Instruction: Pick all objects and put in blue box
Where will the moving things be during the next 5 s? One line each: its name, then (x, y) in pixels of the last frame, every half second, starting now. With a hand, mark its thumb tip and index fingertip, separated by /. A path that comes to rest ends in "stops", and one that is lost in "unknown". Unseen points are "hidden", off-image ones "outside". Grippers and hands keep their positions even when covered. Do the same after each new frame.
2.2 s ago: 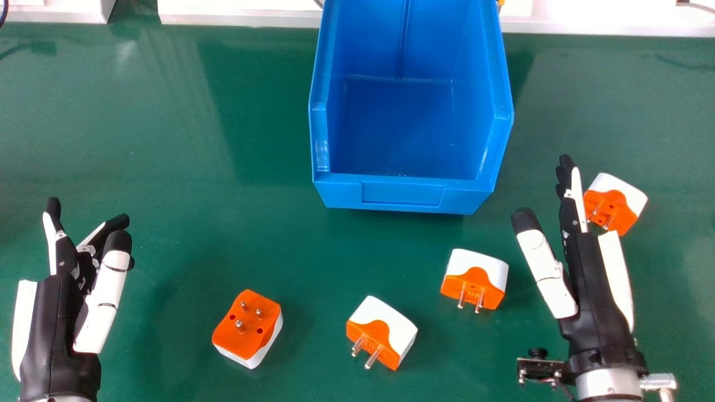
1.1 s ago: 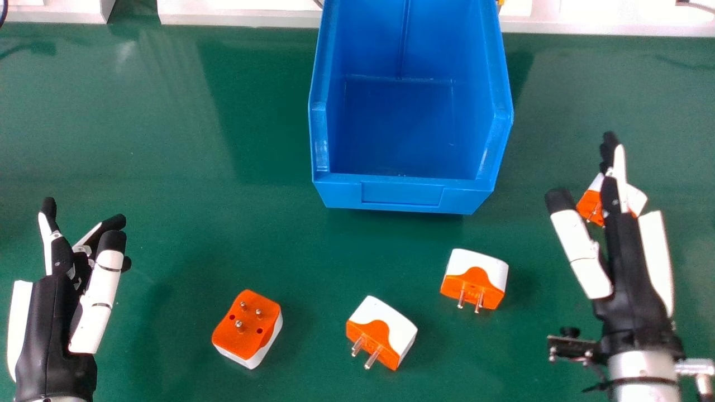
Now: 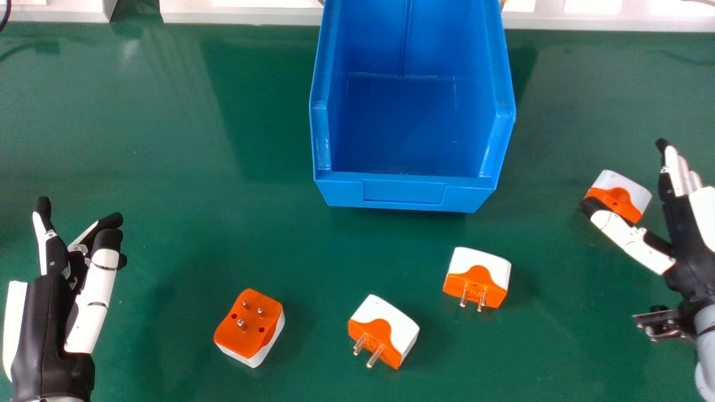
left robot hand: (109, 236)/(44, 203) (110, 235)/(46, 203) (111, 235)/(49, 203) (104, 236)/(44, 204) (103, 238)/(44, 204) (97, 241)/(40, 209) stops
right robot hand: (589, 205)/(661, 145) (592, 216)/(657, 150) (596, 226)/(652, 155) (585, 235)/(633, 159) (586, 232)/(628, 162) (600, 236)/(638, 166) (611, 233)/(632, 172) (603, 230)/(631, 175) (591, 227)/(631, 176) (585, 220)/(627, 171) (579, 214)/(623, 166)

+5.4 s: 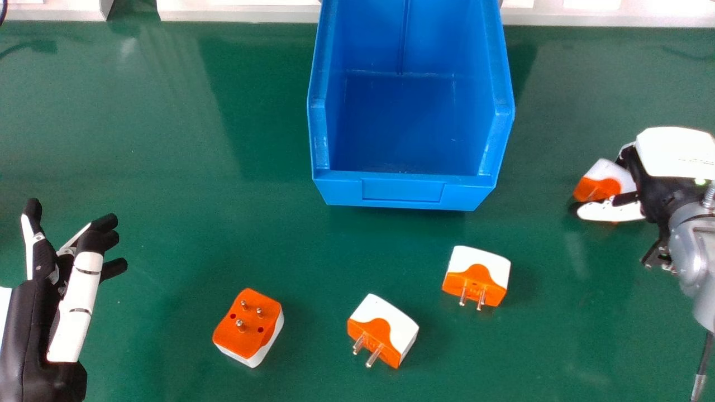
orange and white plug adapter: (607, 190) (607, 179) (584, 191) (539, 251) (490, 248) (419, 188) (381, 105) (383, 74) (378, 79) (375, 98) (395, 138)
left robot hand: (93, 238)/(34, 204) (92, 236)/(34, 203) (91, 233)/(34, 199) (89, 229)/(33, 198) (88, 230)/(32, 198) (90, 229)/(35, 197) (91, 228)/(36, 195) stops
right robot hand: (574, 209)/(620, 162) (583, 204)/(616, 152) (559, 222)/(586, 164) (512, 289)/(540, 218) (458, 290)/(487, 209) (392, 234)/(416, 150) (356, 149)/(381, 70) (360, 115)/(385, 42) (356, 118)/(381, 46) (343, 115)/(375, 43) (310, 76)/(377, 2)

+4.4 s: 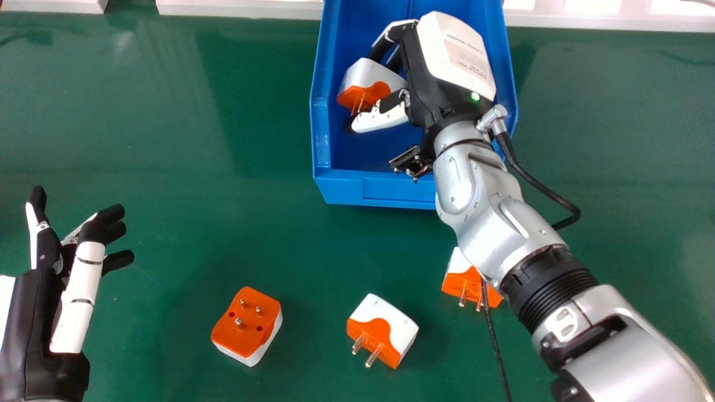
orange and white plug adapter: (372, 88) (388, 137) (425, 142) stops
orange and white plug adapter: (476, 278) (476, 278) (476, 278) (476, 278) (476, 278) (476, 278) (476, 278) (476, 278) (473, 286) (475, 269) (460, 263)
left robot hand: (94, 228)/(38, 192) (94, 224)/(38, 190) (91, 224)/(40, 192) (81, 223)/(30, 192) (78, 226)/(26, 197) (77, 229)/(24, 199) (77, 228)/(23, 198) (76, 224)/(25, 194) (76, 223)/(25, 194) (74, 219)/(23, 189) (75, 216)/(25, 186)
right robot hand: (351, 125)/(374, 54) (309, 77)/(378, 2) (313, 74)/(374, 0) (336, 147)/(389, 27) (382, 240)/(424, 119) (425, 305)/(456, 197) (452, 318)/(476, 228) (456, 308)/(477, 227) (452, 315)/(473, 237) (454, 305)/(470, 239) (439, 302)/(454, 230)

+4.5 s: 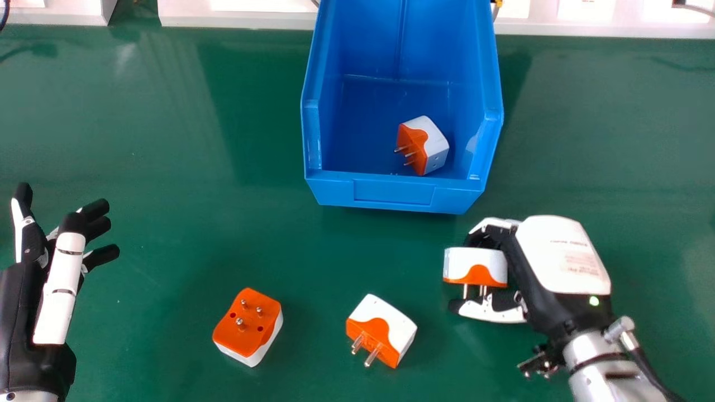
orange and white plug adapter: (475, 269) (460, 263) (444, 256) (429, 250) (407, 174) (385, 98) (373, 80) (357, 104) (363, 110) (369, 117) (375, 123)
left robot hand: (74, 219)/(23, 189) (75, 216)/(25, 186) (76, 213)/(26, 183) (77, 210)/(28, 180) (78, 209)/(29, 180) (79, 209)/(30, 181) (78, 209)/(29, 180) (82, 208)/(32, 179) (84, 207)/(35, 178) (86, 206)/(38, 177) (88, 205)/(41, 176)
right robot hand: (454, 305)/(470, 239) (439, 302)/(454, 230) (424, 300)/(438, 220) (409, 297)/(421, 211) (394, 220)/(405, 137) (379, 143)/(389, 64) (378, 122)/(378, 47) (370, 131)/(363, 63) (362, 116)/(363, 42) (353, 101)/(363, 21) (345, 86)/(363, 0)

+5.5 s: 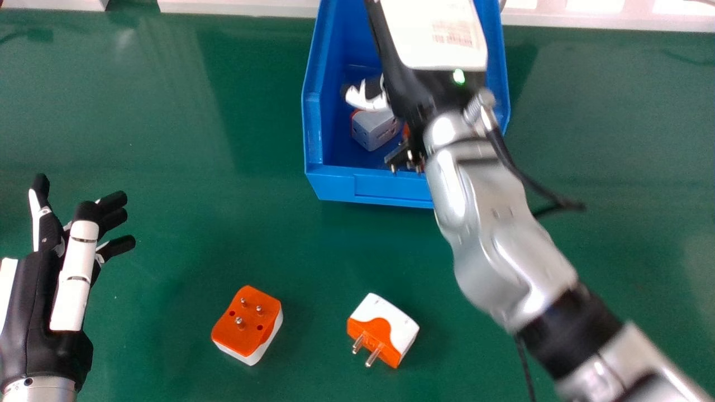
orange and white plug adapter: (382, 332) (382, 332) (382, 332) (382, 332) (382, 332) (379, 331) (375, 327) (377, 329) (382, 276) (372, 86) (394, 27)
left robot hand: (87, 207)/(41, 180) (86, 213)/(38, 188) (86, 220)/(37, 194) (86, 226)/(36, 200) (86, 225)/(35, 199) (86, 221)/(37, 194) (85, 217)/(37, 190) (86, 214)/(38, 186) (89, 209)/(40, 181) (94, 205)/(44, 179) (92, 212)/(42, 185)
right robot hand: (346, 93)/(363, 0) (345, 202)/(378, 39) (352, 341)/(374, 192) (357, 385)/(368, 256) (355, 381)/(360, 266) (361, 378)/(357, 270) (360, 374)/(350, 293) (364, 376)/(352, 303) (364, 328)/(357, 248) (353, 140)/(351, 54) (392, 78)/(385, 0)

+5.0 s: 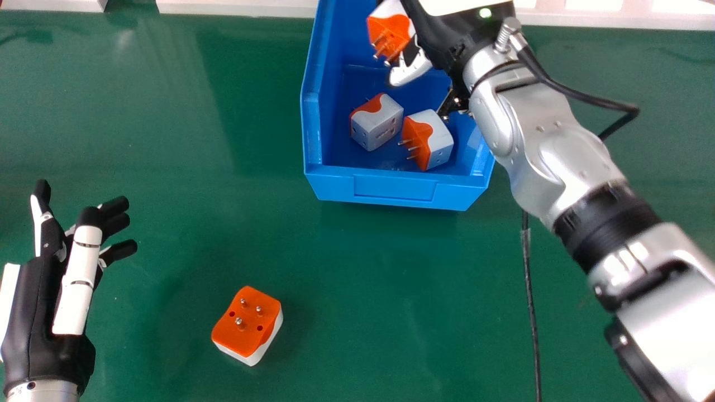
orange and white plug adapter: (394, 27) (409, 60) (404, 79) (387, 88) (371, 147) (366, 142) stops
left robot hand: (92, 212)/(42, 185) (103, 222)/(52, 189) (107, 226)/(59, 189) (112, 222)/(64, 185) (114, 218)/(63, 184) (114, 213)/(65, 181) (113, 214)/(63, 183) (111, 214)/(61, 184) (109, 214)/(58, 183) (106, 212)/(55, 181) (103, 210)/(53, 179)
right robot hand: (392, 78)/(385, 0) (418, 107)/(397, 30) (414, 120)/(389, 48) (393, 110)/(374, 32) (345, 91)/(362, 0) (326, 101)/(345, 22) (321, 267)/(310, 134) (308, 400)/(261, 234) (277, 400)/(177, 276) (280, 392)/(189, 285) (284, 383)/(201, 294)

